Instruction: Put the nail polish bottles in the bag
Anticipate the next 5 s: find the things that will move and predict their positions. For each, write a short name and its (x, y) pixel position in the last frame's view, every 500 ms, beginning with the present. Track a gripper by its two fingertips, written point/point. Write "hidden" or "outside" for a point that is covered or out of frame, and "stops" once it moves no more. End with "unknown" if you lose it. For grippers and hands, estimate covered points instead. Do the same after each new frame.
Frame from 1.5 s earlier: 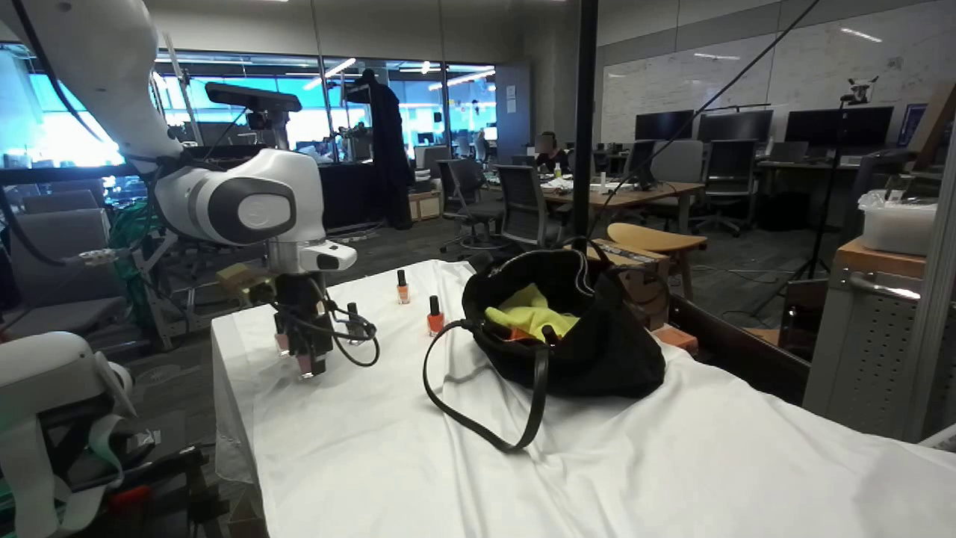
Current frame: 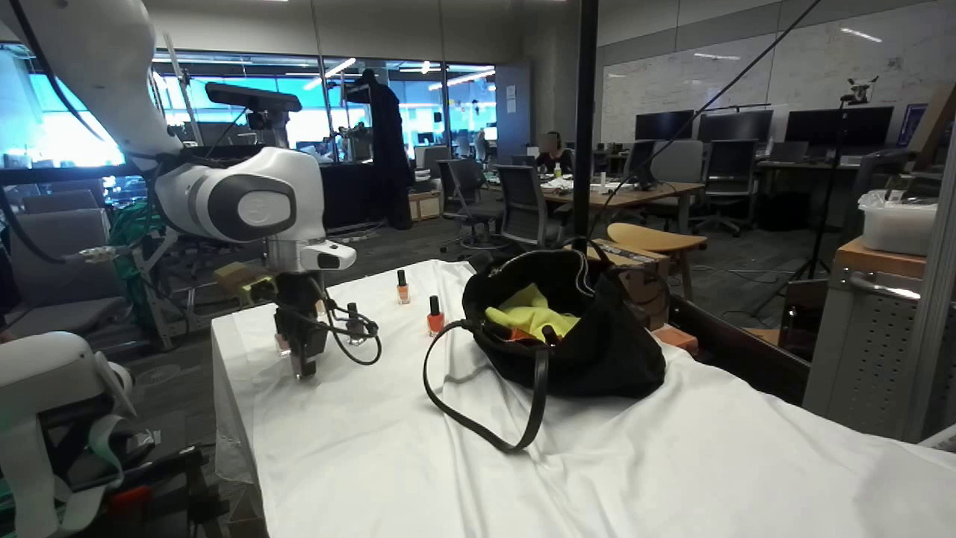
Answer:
mauve nail polish bottle: (303, 356) (358, 322) (412, 288) (463, 265) (494, 279) (502, 296) (505, 327) stops
gripper: (310, 373)/(300, 365) (347, 339)/(336, 335) (419, 294)/(409, 292) (475, 268)/(465, 266) (505, 283)/(494, 280) (516, 286)/(505, 283) (514, 287)/(490, 280) (472, 284)/(450, 280) (416, 287)/(397, 283) (369, 295)/(356, 286) (334, 317)/(322, 304)

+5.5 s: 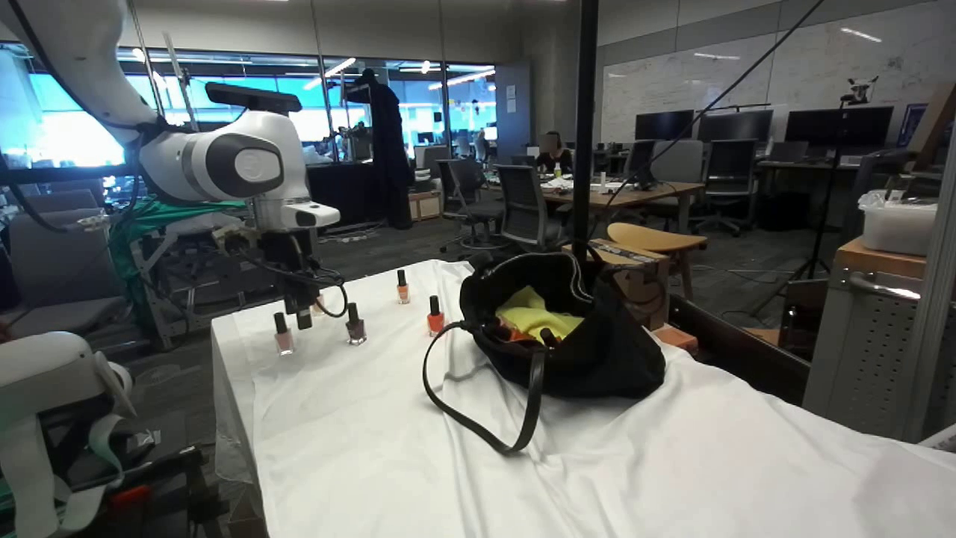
gripper: (307, 326)/(294, 313) (301, 334)/(286, 320) (303, 343)/(289, 327) (301, 353)/(289, 335) (300, 351)/(287, 334) (296, 346)/(283, 330) (291, 341)/(279, 325) (287, 343)/(274, 327) (285, 345)/(272, 329) stops

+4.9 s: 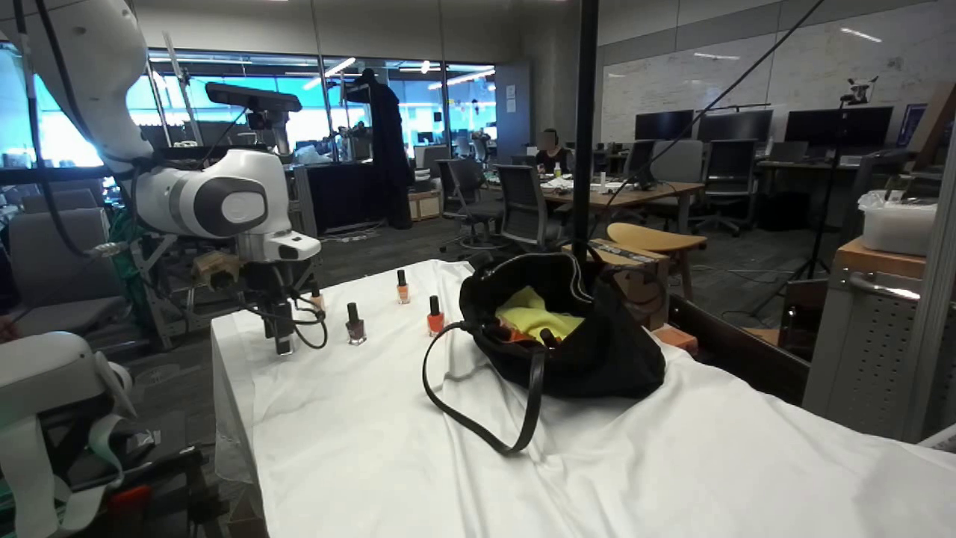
light pink nail polish bottle: (282, 333) (279, 333) (281, 333) (297, 320) (338, 297) (403, 268) (453, 251) (486, 264) (511, 313) (521, 333) (521, 333)
gripper: (285, 350)/(272, 335) (282, 350)/(276, 343) (284, 350)/(278, 342) (299, 338)/(293, 331) (341, 312)/(336, 307) (405, 280)/(399, 275) (453, 264)/(445, 260) (487, 275)/(478, 271) (500, 282)/(485, 275) (489, 278)/(466, 272) (442, 281)/(420, 278)

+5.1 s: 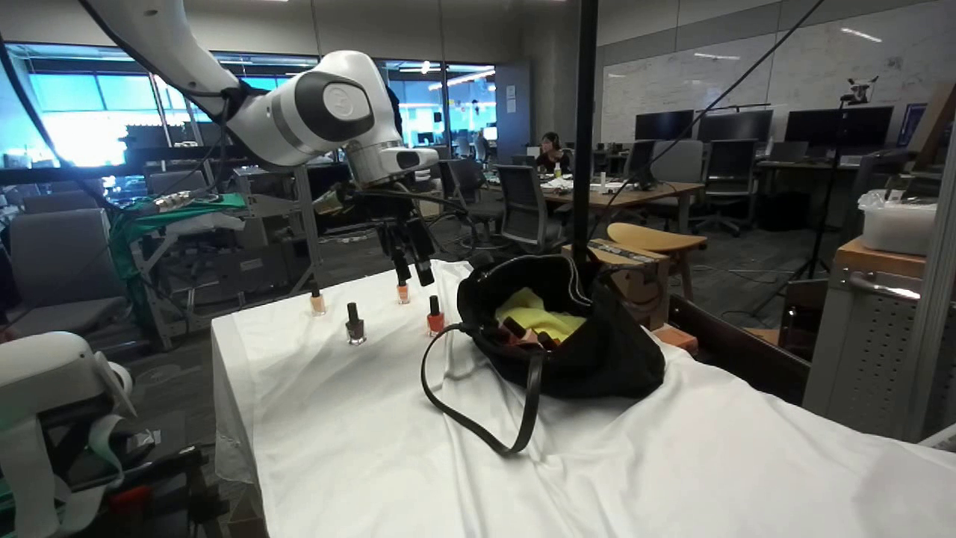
gripper: (429, 283)/(407, 279) (384, 298)/(363, 292) (351, 307)/(328, 299) (345, 314)/(316, 307) (350, 315)/(318, 307) (360, 315)/(327, 307) (369, 324)/(335, 315) (377, 331)/(341, 322) (377, 336)/(342, 327) (378, 335)/(343, 326) (371, 338)/(348, 332)

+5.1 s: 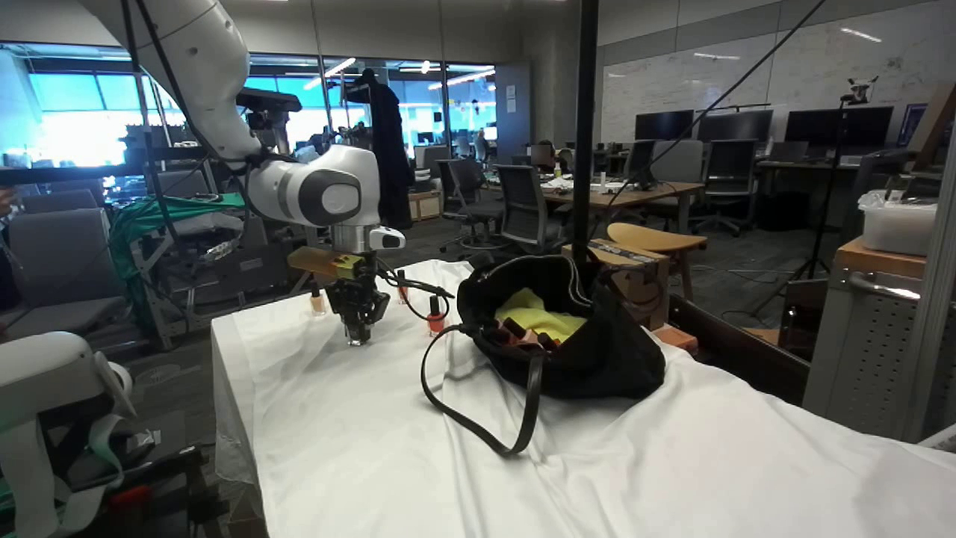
dark purple nail polish bottle: (357, 326) (357, 327) (390, 308) (426, 288) (465, 276) (507, 274) (523, 299) (538, 326) (545, 339) stops
gripper: (368, 338)/(350, 334) (367, 340)/(351, 336) (390, 337)/(374, 335) (431, 302)/(415, 301) (480, 278)/(466, 277) (521, 276)/(509, 273) (551, 288)/(533, 282) (555, 281)/(527, 273) (531, 284)/(503, 278) (455, 294)/(431, 290) (396, 296)/(375, 291)

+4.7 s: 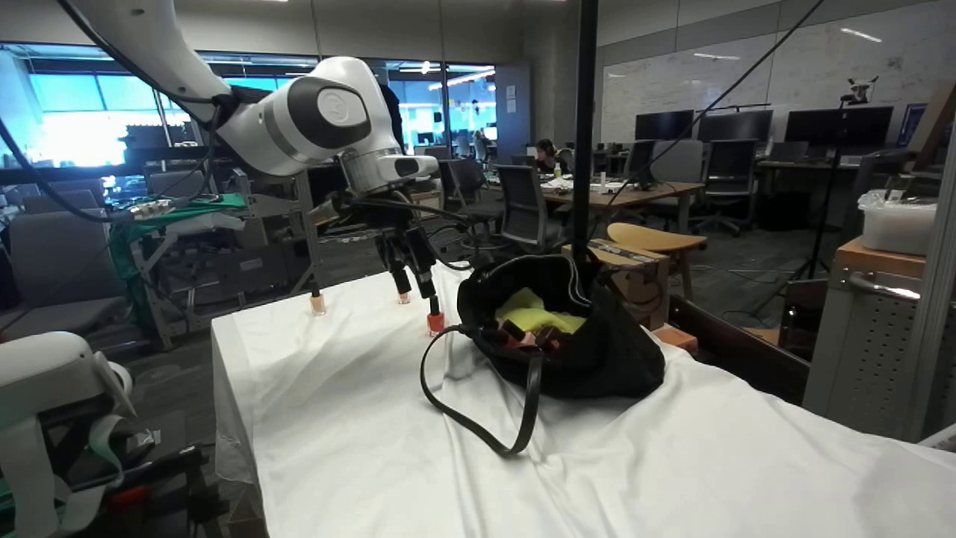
gripper: (432, 295)/(409, 292) (384, 296)/(365, 290) (381, 299)/(366, 286) (397, 295)/(385, 278) (416, 299)/(410, 280) (420, 303)/(418, 284) (415, 305)/(414, 286) (419, 312)/(421, 293) (421, 325)/(425, 306) (424, 328)/(429, 309) (426, 329)/(433, 310)

